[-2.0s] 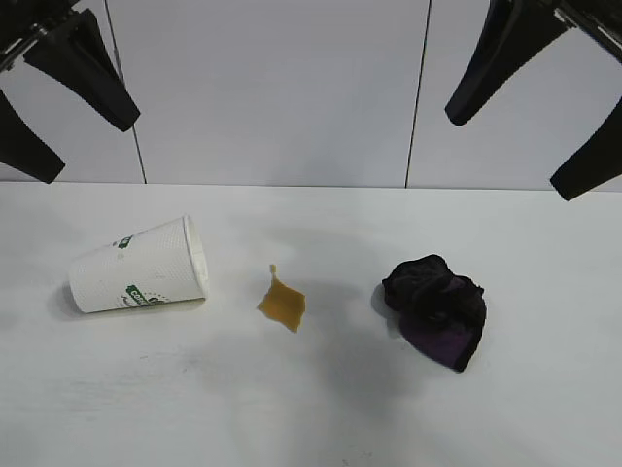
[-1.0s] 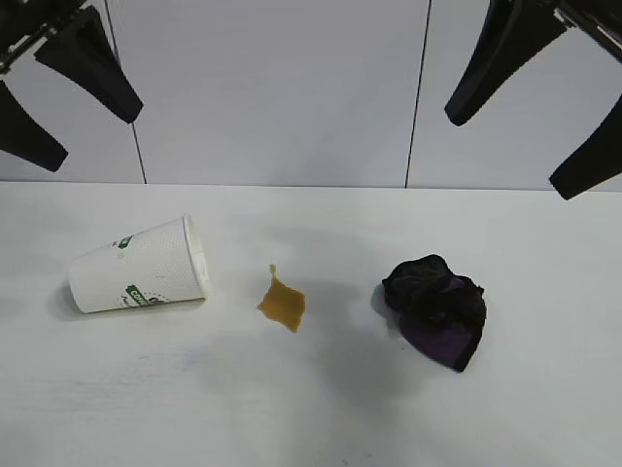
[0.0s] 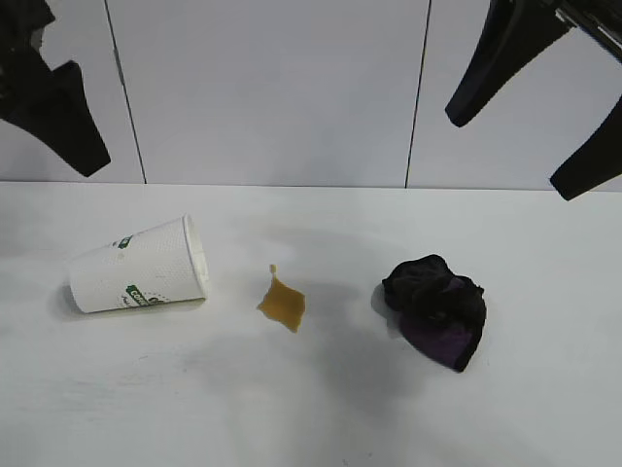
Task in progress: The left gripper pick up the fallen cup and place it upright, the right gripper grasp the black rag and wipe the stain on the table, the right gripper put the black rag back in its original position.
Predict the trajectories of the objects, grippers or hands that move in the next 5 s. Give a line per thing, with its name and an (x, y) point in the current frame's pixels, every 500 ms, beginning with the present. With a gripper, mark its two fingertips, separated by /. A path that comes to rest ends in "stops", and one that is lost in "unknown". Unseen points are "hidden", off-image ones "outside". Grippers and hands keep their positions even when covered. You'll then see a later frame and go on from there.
white paper coffee cup: (141, 267) (141, 267) (141, 267) (141, 267) (134, 270) (133, 268) (133, 267) (133, 267) (141, 244) (172, 161) (148, 130)
robot's left gripper: (68, 149)/(85, 172) (144, 176)/(145, 221) (174, 191)/(172, 238) (189, 203)/(184, 251) (190, 243)/(181, 292) (184, 247)/(175, 295) (182, 249)/(173, 294) (178, 252)/(171, 294) (185, 233)/(182, 271) (194, 120)/(213, 152) (148, 82)/(173, 98)

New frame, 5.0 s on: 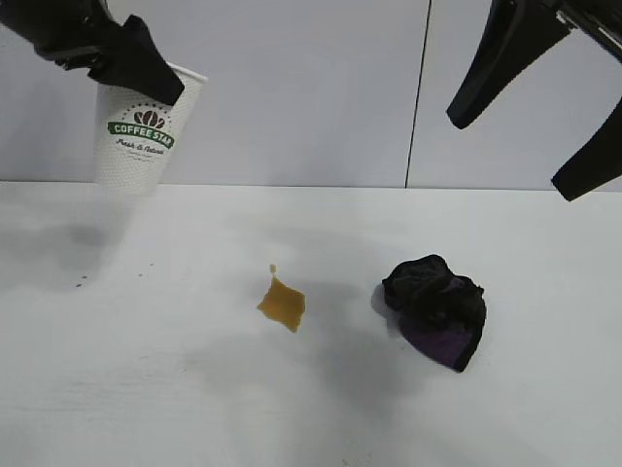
white paper coffee cup: (146, 127) (128, 170) (124, 222) (126, 247) (120, 246) (94, 247) (88, 255) stops
robot's left gripper: (146, 85)/(170, 101) (130, 130)/(152, 153) (129, 181)/(147, 205) (136, 212)/(151, 240) (133, 213)/(151, 241) (104, 220)/(119, 253) (94, 227)/(111, 260) (79, 239)/(97, 275) (18, 291)/(37, 328) outside outside

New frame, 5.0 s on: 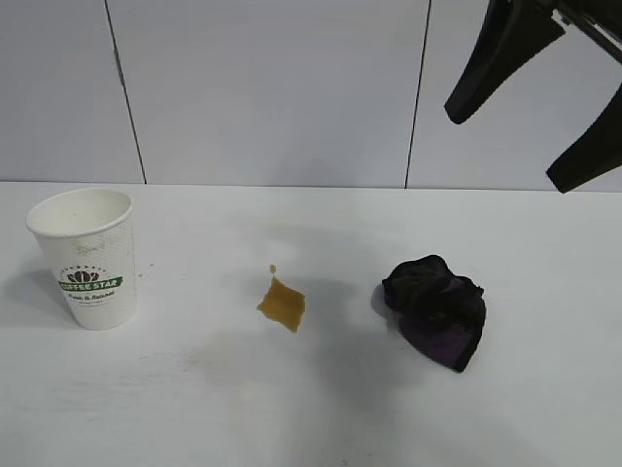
black and purple rag: (437, 309) (437, 309) (437, 309) (437, 309) (437, 309) (437, 310) (436, 310) (409, 277) (294, 234) (241, 288) (275, 318)
robot's right gripper: (471, 139)/(538, 181) (472, 140)/(537, 180) (477, 145)/(542, 182) (497, 215)/(563, 235) (450, 258)/(506, 273) (404, 306)/(459, 314) (448, 313)/(461, 314) (414, 258)/(418, 259) (307, 205)/(311, 206) (245, 262)/(249, 262) (303, 304)/(307, 304)

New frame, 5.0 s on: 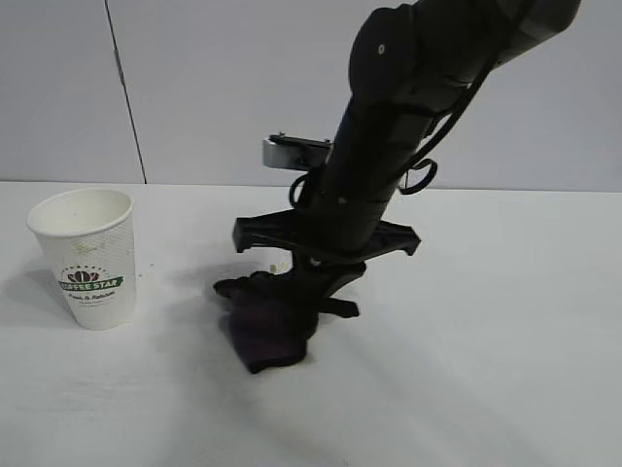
black and purple rag: (275, 318) (322, 307) (286, 284) (274, 255) (270, 267) (267, 303) (274, 295) (304, 277) (371, 287) (383, 292) (397, 292)
robot's right gripper: (303, 304)/(307, 304) (340, 288)/(344, 288) (296, 269)/(299, 270) (286, 238)/(289, 239) (290, 275)/(293, 275) (282, 323)/(286, 323) (286, 281)/(289, 281) (322, 266)/(325, 266) (407, 274)/(410, 273) (391, 278)/(430, 267) (484, 187)/(536, 179)

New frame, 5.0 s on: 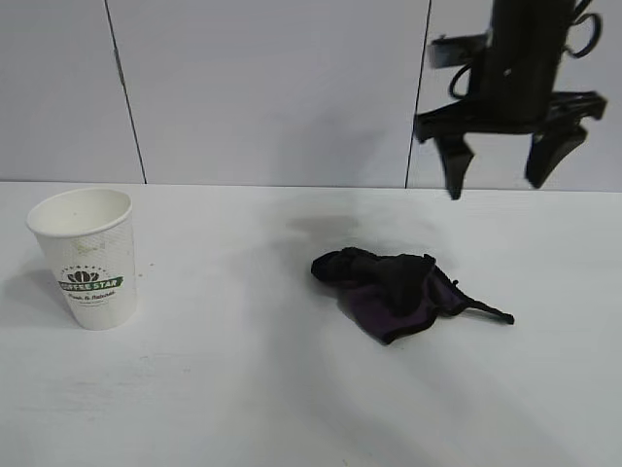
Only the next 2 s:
robot's right gripper: (467, 198)/(518, 190) outside outside stops

